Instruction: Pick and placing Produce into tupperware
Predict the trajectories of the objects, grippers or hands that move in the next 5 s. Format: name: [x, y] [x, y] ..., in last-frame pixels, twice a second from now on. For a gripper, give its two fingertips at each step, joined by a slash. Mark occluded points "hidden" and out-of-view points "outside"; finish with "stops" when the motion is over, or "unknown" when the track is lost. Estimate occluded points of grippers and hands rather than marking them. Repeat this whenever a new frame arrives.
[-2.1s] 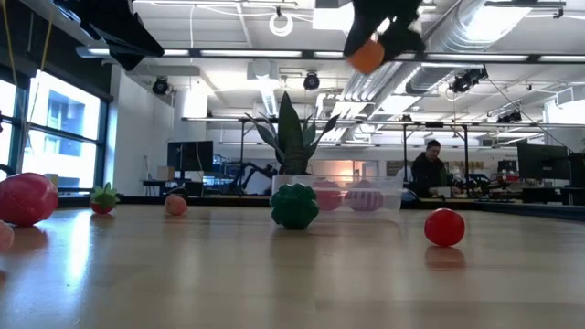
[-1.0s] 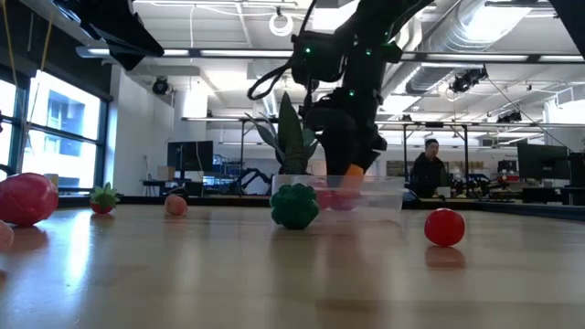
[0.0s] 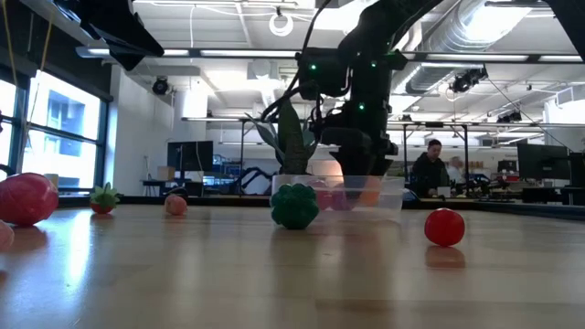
robot's right gripper: [355, 203]/[366, 201] [355, 203]/[368, 200] [354, 188]/[367, 186] [397, 133]/[402, 126] [442, 41]/[448, 48] [525, 47]/[529, 56] [480, 118]/[471, 138] [451, 122]/[414, 131] [444, 194]/[406, 187] [456, 239]/[418, 226] [464, 254]/[425, 241]

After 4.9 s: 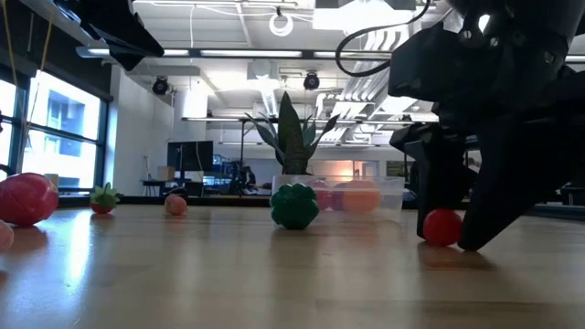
small red ball fruit: [442, 228] [446, 228] [446, 228] [446, 228] [394, 141] [367, 122] [366, 158] [365, 185] [364, 188] [364, 190] hidden
robot's right gripper: [464, 253]/[425, 241] [457, 251]/[428, 242] [445, 247]/[420, 239] [446, 248]/[427, 242] [401, 190]/[387, 188] [335, 57]/[335, 59] [361, 146]/[363, 146] [359, 179]/[362, 180] [360, 181]/[363, 182] [358, 181]/[363, 182] [353, 164]/[357, 167]

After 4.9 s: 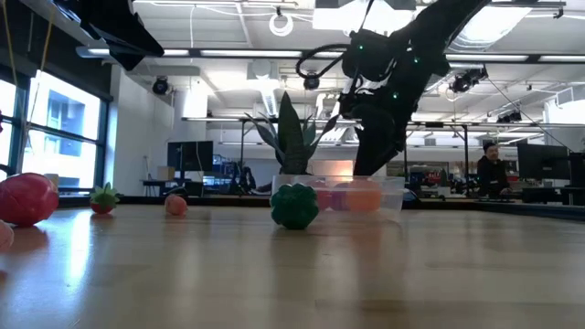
robot's left gripper: [165, 54]/[165, 54] [165, 54]/[165, 54] [165, 54]/[165, 54] [165, 54]/[165, 54] [171, 49]/[171, 49] [179, 38]/[179, 38] [187, 42]/[187, 42] [190, 7]/[190, 7] [178, 65]/[185, 60] [160, 167]/[179, 162] [175, 194]/[195, 189]
robot's right gripper: [357, 179]/[361, 181] [365, 86]/[368, 94] [448, 92]/[445, 104] [436, 87]/[428, 94] [423, 61]/[418, 65] [422, 76]/[418, 79] stops

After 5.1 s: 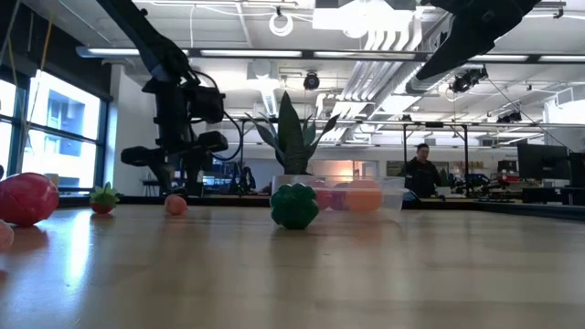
robot's left gripper: [171, 195]/[191, 191] [171, 195]/[191, 193] [168, 197]/[188, 195] [166, 203]/[186, 202] [166, 209]/[185, 208] [167, 209]/[183, 209] [170, 209]/[181, 209] [182, 203]/[192, 203] [216, 153]/[224, 149] [286, 64]/[289, 55] [327, 109]/[330, 102]

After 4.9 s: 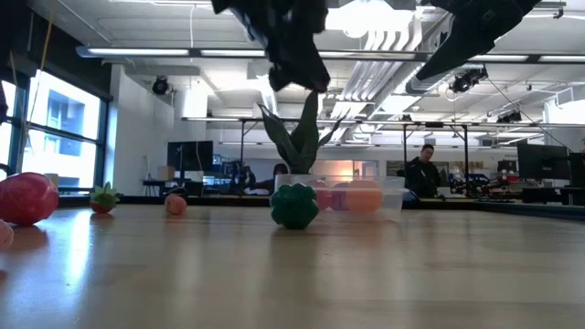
robot's left gripper: [326, 90]/[329, 83] [327, 168]/[330, 166] [327, 178]/[329, 177] [322, 192]/[324, 192] [316, 196]/[318, 195] [314, 196]/[318, 196] [293, 149]/[297, 144] [227, 126]/[232, 124] [191, 151]/[199, 149] [173, 175]/[186, 173] [174, 190]/[187, 188]

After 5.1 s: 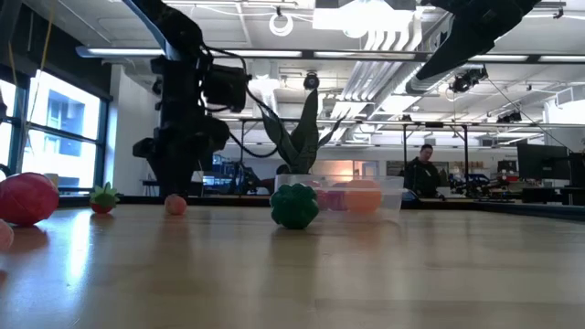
small peach-colored fruit: [175, 205] [177, 205] [177, 205] [176, 205] [176, 205] [181, 200] [203, 183] [271, 133] hidden hidden hidden
robot's left gripper: [173, 196]/[185, 194] [177, 210]/[190, 208] [177, 210]/[188, 209] [174, 210]/[185, 209] [174, 214]/[183, 213] [174, 217]/[179, 217] [198, 199]/[203, 197] [298, 123]/[302, 117] [317, 164]/[321, 161] [313, 196]/[317, 195] [312, 196]/[316, 195]

